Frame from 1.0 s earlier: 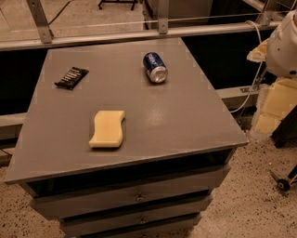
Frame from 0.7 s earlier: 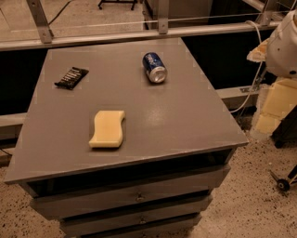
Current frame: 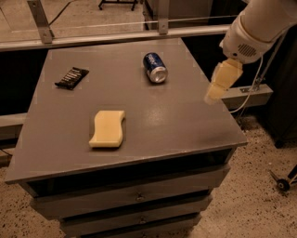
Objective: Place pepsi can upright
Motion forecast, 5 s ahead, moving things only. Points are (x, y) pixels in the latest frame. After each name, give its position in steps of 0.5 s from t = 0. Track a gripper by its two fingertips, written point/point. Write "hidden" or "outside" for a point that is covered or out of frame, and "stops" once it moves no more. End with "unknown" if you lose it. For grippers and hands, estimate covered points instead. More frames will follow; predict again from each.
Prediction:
blue pepsi can: (155, 68) (155, 68) (155, 68) (155, 68) (155, 68) (155, 67) (156, 64) (157, 62) (158, 57) (161, 51) (168, 51)
robot gripper with yellow fingers: (209, 101)/(222, 45) (184, 84)/(206, 39) (159, 76)/(188, 39) (140, 68)/(176, 41) (135, 67)/(175, 46) (135, 68)/(175, 50) (141, 69)/(172, 52) (147, 70)/(170, 54) (149, 66)/(168, 51) (152, 62)/(167, 44) (158, 61)/(171, 42)

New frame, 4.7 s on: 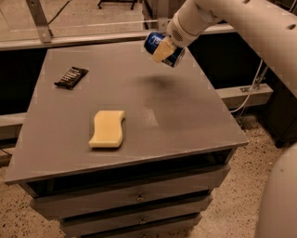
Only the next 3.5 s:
blue pepsi can: (164, 49) (171, 51) (180, 57) (187, 66) (188, 75) (189, 80) (192, 84) (194, 86)
robot gripper with yellow fingers: (155, 60)/(168, 42) (160, 61)/(173, 43) (171, 67)/(181, 49) (179, 75)/(187, 59) (181, 84)/(188, 70) (181, 89)/(189, 74) (182, 95)/(192, 79) (183, 99)/(194, 81)

